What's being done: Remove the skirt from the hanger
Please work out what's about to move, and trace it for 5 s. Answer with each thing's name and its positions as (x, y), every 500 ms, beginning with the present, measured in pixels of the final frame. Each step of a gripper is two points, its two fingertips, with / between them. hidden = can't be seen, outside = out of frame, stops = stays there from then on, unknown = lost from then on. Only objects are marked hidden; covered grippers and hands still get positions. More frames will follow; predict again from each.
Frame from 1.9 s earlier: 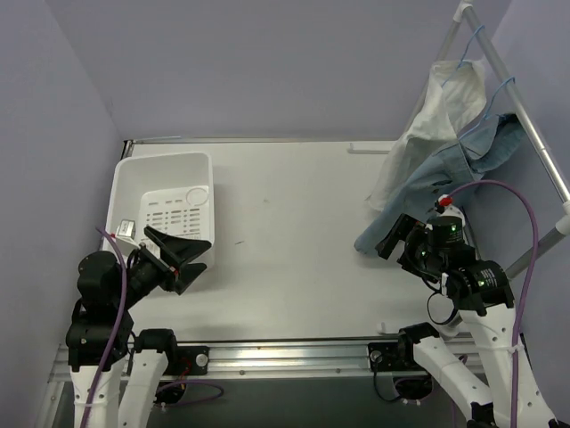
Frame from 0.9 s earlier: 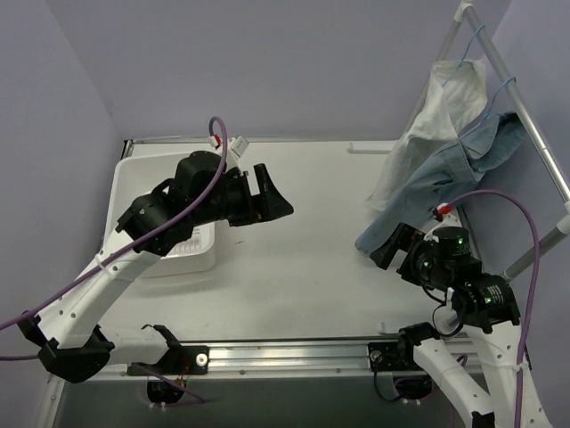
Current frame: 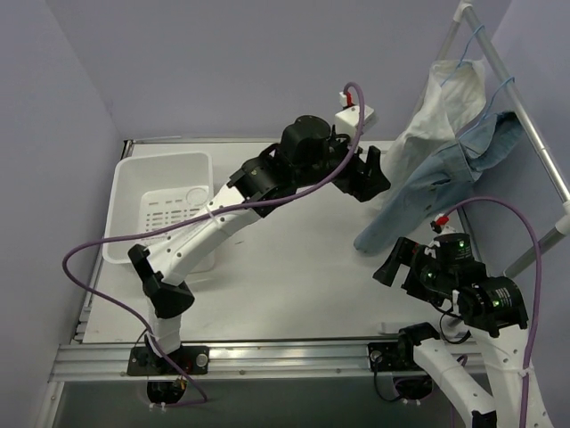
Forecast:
blue denim skirt: (438, 180) (439, 181) (438, 180) (439, 181) (440, 181) (446, 177) (442, 177) (441, 178) (446, 168) (434, 174) (407, 175)
light blue wire hanger: (485, 122) (485, 122) (485, 122) (486, 123) (486, 123) (492, 122) (484, 115) (485, 111) (488, 96) (476, 106) (440, 94)
robot's left gripper: (367, 168)/(390, 185) (392, 173)/(414, 197) (400, 184)/(419, 205) (409, 185)/(424, 199) (418, 179)/(429, 189) (422, 185)/(422, 186) (419, 175)/(419, 176) (422, 171)/(422, 171) (425, 161)/(425, 161) (415, 168)/(415, 168) (376, 160)/(376, 161)

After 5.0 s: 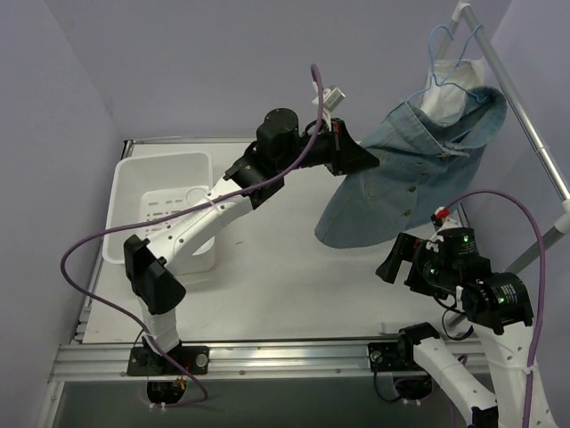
blue denim skirt: (411, 172) (335, 216) (302, 246) (298, 260) (299, 267) (299, 271) (300, 273) (288, 279) (284, 277) (287, 276) (291, 276)
light blue wire hanger: (444, 91) (370, 141) (342, 177) (338, 193) (340, 201) (341, 207) (344, 211) (329, 210) (325, 206) (330, 208) (335, 209)
robot's left gripper: (379, 160)/(379, 161) (313, 198)/(314, 198) (287, 236)/(287, 236) (288, 255)/(288, 255) (291, 263)/(292, 263) (292, 265)/(292, 265) (288, 267)/(289, 268) (273, 271)/(274, 271) (266, 269)/(266, 269) (272, 268)/(272, 268) (277, 265)/(278, 265)
robot's right gripper: (378, 272)/(411, 282) (369, 266)/(401, 274) (351, 226)/(378, 232) (343, 199)/(368, 203) (338, 194)/(359, 197) (323, 195)/(341, 197) (324, 198)/(344, 200) (350, 210)/(373, 212) (350, 210)/(373, 212) (323, 187)/(343, 188) (310, 195)/(325, 195)

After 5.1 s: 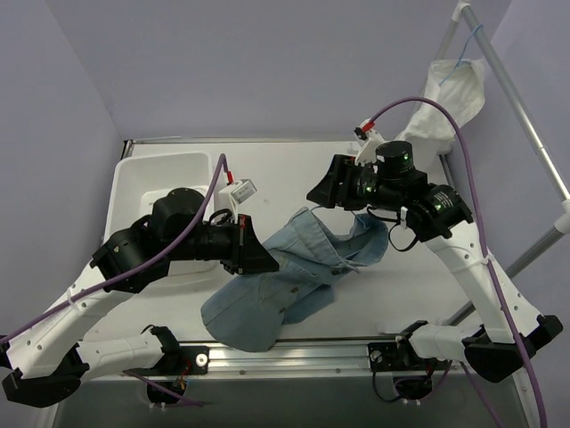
blue denim skirt: (291, 276) (298, 273) (304, 271) (308, 269) (306, 268) (297, 265) (282, 264) (273, 273) (260, 286) (242, 307) (245, 319)
light blue wire hanger: (336, 210) (343, 210) (350, 211) (357, 207) (358, 205) (353, 206) (341, 210) (335, 217) (362, 213) (401, 209) (388, 215)
robot's left gripper: (278, 265)/(278, 265) (280, 265)/(281, 265) (273, 260)/(282, 264) (268, 269)/(277, 272) (268, 276)/(268, 276) (245, 261)/(245, 261) (228, 262)/(228, 262) (218, 270)/(218, 270) (218, 272)/(218, 272) (193, 297)/(193, 297) (257, 267)/(263, 267)
robot's right gripper: (309, 197)/(322, 197) (320, 197)/(322, 197) (332, 195)/(334, 195) (342, 186)/(344, 187) (346, 185)/(349, 185) (353, 183)/(355, 183) (358, 181)/(360, 182) (369, 177)/(370, 177) (369, 177)/(371, 178) (397, 159)/(397, 159) (374, 153)/(374, 153)

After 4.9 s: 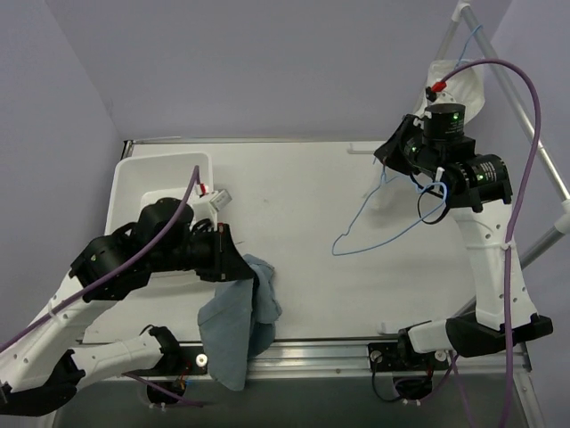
blue denim skirt: (239, 317) (271, 328) stops
light blue wire hanger: (391, 213) (374, 226) (351, 237) (346, 240) (342, 242) (337, 244) (335, 247) (328, 248) (320, 248) (310, 243) (318, 228)
robot's left gripper: (250, 273)/(253, 273) (279, 232)/(289, 235) (306, 219)/(317, 219) (305, 212)/(320, 213) (309, 225)/(325, 227) (306, 225)/(319, 227) (304, 234)/(313, 236) (296, 242)/(300, 243) (290, 246)/(290, 246) (277, 242)/(277, 242) (283, 230)/(283, 230)
robot's right gripper: (377, 153)/(377, 153) (364, 175)/(364, 175) (351, 193)/(351, 193) (351, 198)/(351, 198) (346, 200)/(346, 200) (342, 203)/(342, 203) (344, 203)/(344, 203) (340, 203)/(340, 203) (334, 202)/(343, 201) (315, 211)/(352, 208) (354, 225)/(366, 225)

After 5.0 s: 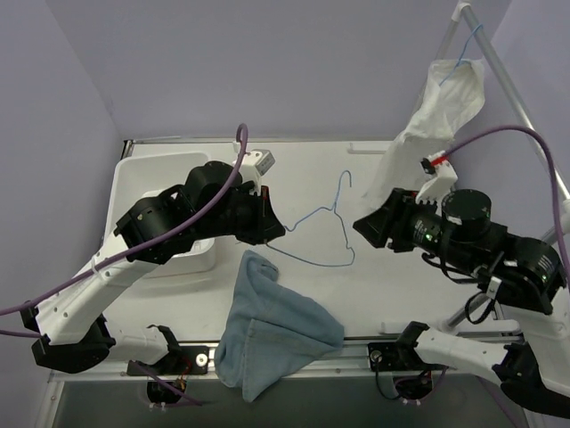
light blue wire hanger: (318, 227) (377, 195) (417, 204) (433, 197) (440, 171) (448, 145) (469, 168) (477, 180) (504, 187) (502, 193) (497, 187)
robot's left gripper: (283, 231)/(283, 231) (318, 200)/(318, 200) (370, 175)/(370, 175) (361, 154)/(361, 154) (347, 138)/(347, 138) (372, 115)/(372, 115) (412, 127)/(412, 127) (398, 147)/(403, 151) (309, 153)/(332, 165) (240, 280)/(273, 282) (238, 310)/(272, 307)
robot's right gripper: (353, 225)/(366, 224) (352, 280)/(352, 280) (353, 289)/(353, 289) (359, 294)/(359, 294) (355, 287)/(355, 287) (344, 294)/(344, 294) (350, 298)/(350, 298) (352, 297)/(352, 297) (346, 295)/(361, 294) (349, 283)/(368, 283) (350, 282)/(369, 281)

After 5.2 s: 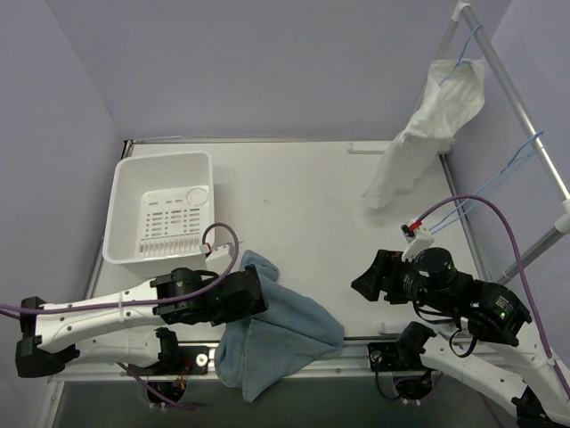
blue denim skirt: (272, 328) (272, 328) (272, 328) (273, 327) (273, 316) (258, 258) (225, 176) (153, 174) (168, 209) stops
robot's left gripper: (234, 313)/(266, 303) (251, 324)/(277, 304) (244, 326)/(267, 304) (248, 325)/(271, 305) (259, 310)/(259, 310) (269, 217)/(269, 217) (219, 130)/(219, 130) (142, 114)/(142, 114) (171, 169)/(171, 169) (172, 202)/(172, 201) (155, 185)/(163, 172)

